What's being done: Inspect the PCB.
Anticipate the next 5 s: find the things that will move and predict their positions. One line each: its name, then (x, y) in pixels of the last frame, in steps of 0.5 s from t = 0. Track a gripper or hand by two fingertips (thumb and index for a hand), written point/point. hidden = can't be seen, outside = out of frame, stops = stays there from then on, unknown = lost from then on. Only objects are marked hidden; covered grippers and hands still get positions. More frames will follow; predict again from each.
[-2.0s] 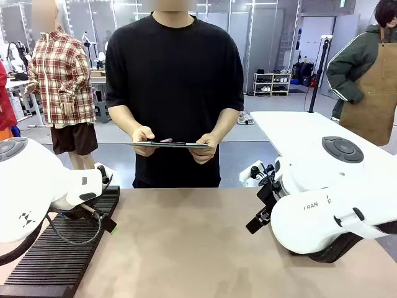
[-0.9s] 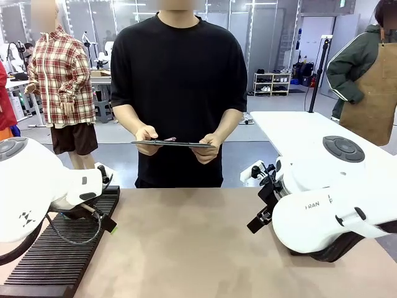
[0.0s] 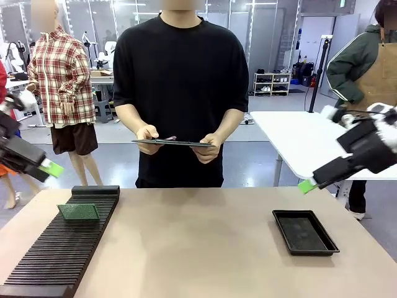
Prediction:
clipboard with paper: (174, 143) (174, 143) (174, 144) (174, 145) (174, 146) (174, 146) (175, 147) (177, 148) (182, 150) (186, 150) (189, 150)
pink pen: (170, 138) (169, 140) (170, 141) (170, 141) (170, 142) (170, 143) (171, 144) (172, 145) (177, 147) (180, 148) (184, 148)
hand on the left: (157, 136)/(162, 145) (157, 137)/(161, 146) (157, 138)/(160, 147) (157, 139)/(159, 148) (157, 140)/(159, 148) (157, 140)/(159, 149) (157, 141)/(159, 150) (158, 142)/(160, 151) (163, 142)/(163, 153) (166, 143)/(166, 153) (168, 143)/(168, 154)
hand on the right: (201, 142)/(192, 148) (201, 142)/(192, 149) (201, 143)/(193, 150) (201, 143)/(193, 150) (201, 143)/(193, 151) (201, 144)/(193, 152) (201, 144)/(194, 153) (203, 145)/(196, 154) (207, 145)/(201, 156) (211, 146)/(205, 157) (212, 146)/(207, 157)
robot's left gripper: (58, 173)/(47, 177) outside outside outside outside outside (38, 183)/(37, 158) (28, 195)/(38, 168) (37, 204)/(52, 179) (49, 214)/(64, 192) (58, 214)/(71, 194)
robot's right gripper: (320, 186)/(304, 187) (368, 187)/(367, 173) outside (395, 195)/(393, 178) stops

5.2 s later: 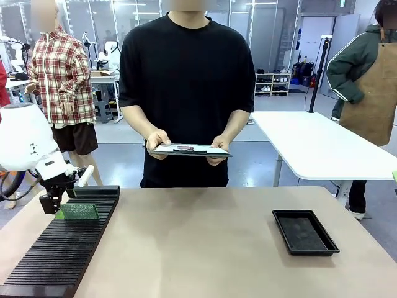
green circuit board: (79, 212) (79, 212) (80, 211) (80, 210) (80, 209) (81, 192) (88, 175) (95, 173) (100, 174) (106, 169) (106, 170)
clipboard with paper: (190, 150) (188, 150) (186, 150) (184, 150) (181, 149) (177, 148) (174, 147) (174, 148) (176, 148) (181, 149) (185, 148)
pink pen: (185, 148) (183, 148) (181, 147) (179, 147) (177, 146) (172, 146) (170, 145) (170, 145) (172, 146) (176, 147) (180, 147)
hand on the left: (169, 143)/(169, 154) (167, 143)/(167, 154) (166, 143)/(165, 154) (164, 142)/(163, 153) (162, 142)/(160, 153) (158, 141)/(157, 152) (156, 140)/(155, 151) (155, 140)/(156, 151) (155, 141)/(156, 152) (154, 140)/(156, 153) (136, 136)/(147, 148)
hand on the right: (213, 146)/(207, 157) (211, 146)/(206, 157) (209, 145)/(204, 157) (207, 145)/(202, 157) (205, 145)/(200, 156) (202, 144)/(197, 155) (200, 144)/(195, 155) (201, 143)/(196, 155) (203, 144)/(199, 156) (206, 144)/(202, 157) (210, 144)/(206, 157)
robot's left gripper: (61, 216)/(73, 197) (72, 216)/(76, 210) (72, 215)/(74, 212) (72, 214)/(72, 214) (72, 214)/(73, 214) (66, 194)/(67, 194) (94, 184)/(95, 183) (92, 190)/(93, 190) (105, 183)/(105, 183) (111, 178)/(111, 179) (110, 179)/(111, 179)

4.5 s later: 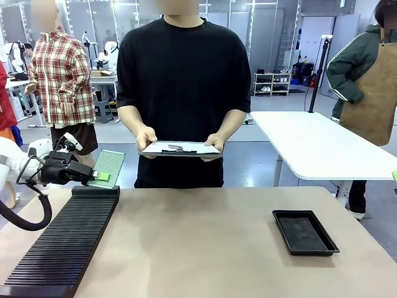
green circuit board: (106, 169) (106, 170) (106, 170) (106, 170) (106, 170) (106, 170) (109, 168) (126, 152) (155, 122) (178, 102) (185, 107)
clipboard with paper: (181, 149) (185, 148) (195, 146) (199, 144) (202, 141) (200, 139) (193, 142) (195, 145) (203, 146) (202, 142) (194, 142)
pink pen: (176, 147) (180, 147) (190, 145) (194, 142) (196, 139) (195, 137) (186, 141) (189, 144) (197, 145) (195, 140) (189, 140)
hand on the left: (154, 140)/(156, 153) (136, 136)/(147, 148) (131, 134)/(145, 147) (125, 141)/(138, 151) (118, 150)/(130, 155) (112, 157)/(123, 159) (116, 156)/(126, 157) (130, 143)/(137, 146) (156, 116)/(156, 124) (171, 98)/(174, 106) (172, 103)/(178, 110)
hand on the right: (206, 144)/(202, 157) (210, 144)/(206, 157) (218, 141)/(213, 154) (220, 138)/(213, 150) (219, 134)/(212, 147) (216, 132)/(208, 144) (210, 134)/(203, 148) (214, 138)/(207, 152) (222, 140)/(214, 153) (223, 137)/(215, 148) (219, 137)/(213, 150)
robot's left gripper: (111, 178)/(111, 179) (110, 179)/(111, 179) (110, 179)/(111, 179) (110, 179)/(111, 179) (110, 179)/(111, 179) (110, 179)/(111, 180) (105, 175)/(111, 183) (104, 173)/(111, 182) (100, 171)/(109, 182) stops

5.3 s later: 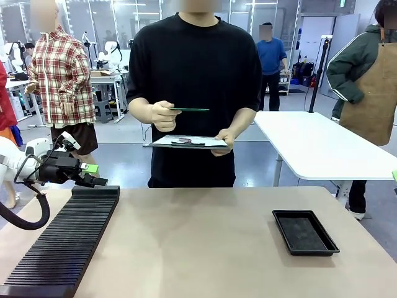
green circuit board: (189, 110) (196, 109) (199, 104) (197, 103) (192, 106) (201, 104) (227, 112) (244, 125) (233, 139) (221, 152) (225, 158)
clipboard with paper: (190, 142) (192, 143) (190, 142) (190, 141) (193, 140) (204, 139) (225, 139) (228, 146) (219, 152) (210, 157) (213, 159)
pink pen: (185, 140) (186, 142) (184, 141) (184, 139) (187, 137) (198, 137) (219, 137) (222, 145) (213, 150) (204, 155) (208, 157)
hand on the left: (173, 106)/(181, 112) (177, 102)/(187, 108) (181, 99)/(188, 101) (180, 98)/(185, 99) (175, 98)/(180, 101) (183, 100)/(188, 107) (212, 110)/(213, 116) (228, 123)/(227, 129) (220, 135)/(217, 142) (212, 148)/(206, 156) (215, 152)/(210, 161)
hand on the right: (217, 138)/(212, 150) (218, 138)/(212, 151) (215, 137)/(210, 150) (214, 136)/(209, 148) (216, 136)/(210, 147) (224, 136)/(217, 147) (240, 136)/(232, 146) (244, 139)/(236, 151) (236, 143)/(231, 154) (228, 146)/(226, 157) (232, 148)/(230, 158)
robot's left gripper: (99, 171)/(108, 182) (86, 154)/(96, 168) outside/(17, 157) outside outside stops
robot's right gripper: (396, 194)/(395, 177) (396, 194)/(394, 178) (396, 195)/(394, 178) (396, 195)/(394, 178) (396, 195)/(394, 178) (396, 195)/(394, 178) (396, 195)/(394, 178) (396, 195)/(394, 178) (396, 195)/(394, 178) (390, 197)/(388, 177) (331, 183)/(324, 151)

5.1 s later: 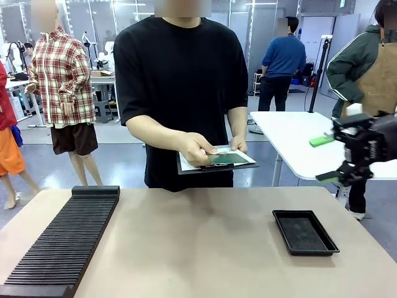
green circuit board: (227, 159) (232, 161) (233, 162) stops
hand on the left: (216, 152)/(211, 161) (220, 154)/(214, 164) (222, 156)/(215, 164) (223, 156)/(216, 165) (223, 156)/(216, 165) (223, 155)/(217, 164) (224, 155)/(217, 164) (224, 155)/(217, 164) (224, 156)/(217, 164) (223, 156)/(217, 165) (220, 145)/(220, 176)
robot's right gripper: (317, 179)/(311, 145) (268, 176)/(262, 140) (242, 181)/(237, 144) (228, 170)/(227, 165) (227, 168)/(227, 163) (227, 167)/(227, 166) stops

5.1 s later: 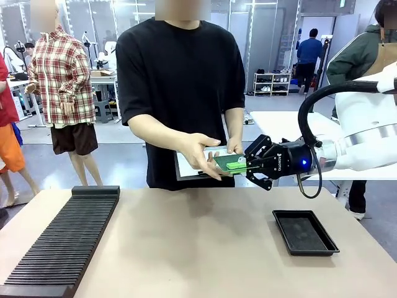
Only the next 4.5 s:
green circuit board: (235, 164) (261, 175) (288, 186) (303, 200) (301, 213) (300, 218) (302, 224) (303, 230) (302, 234) (302, 235)
clipboard with paper: (212, 163) (211, 164) (210, 166) (207, 163) (196, 152) (188, 137) (196, 126) (204, 115) (205, 115) (189, 120)
pink pen: (205, 163) (204, 165) (203, 167) (201, 165) (190, 144) (181, 116) (190, 105) (199, 94) (208, 94) (195, 99)
hand on the left: (220, 142)/(221, 179) (211, 145)/(213, 171) (203, 147)/(205, 163) (200, 153)/(199, 159) (195, 143)/(192, 147) (187, 116)/(187, 123) (196, 108)/(194, 114) (205, 99)/(201, 104) (214, 100)/(212, 106) (202, 104)/(199, 110)
hand on the right: (230, 151)/(229, 161) (231, 153)/(230, 163) (232, 155)/(231, 165) (231, 153)/(230, 163) (225, 143)/(219, 153) (223, 131)/(208, 141) (228, 123)/(213, 132) (234, 116)/(217, 124) (235, 116)/(217, 124) (223, 118)/(208, 126)
robot's right gripper: (228, 169)/(228, 168) (229, 170)/(229, 169) (275, 191)/(275, 190) (303, 220)/(302, 219) (298, 231)/(297, 230) (296, 235)/(296, 235) (300, 239)/(291, 234) (311, 239)/(288, 227) (324, 237)/(295, 226) (327, 237)/(297, 226)

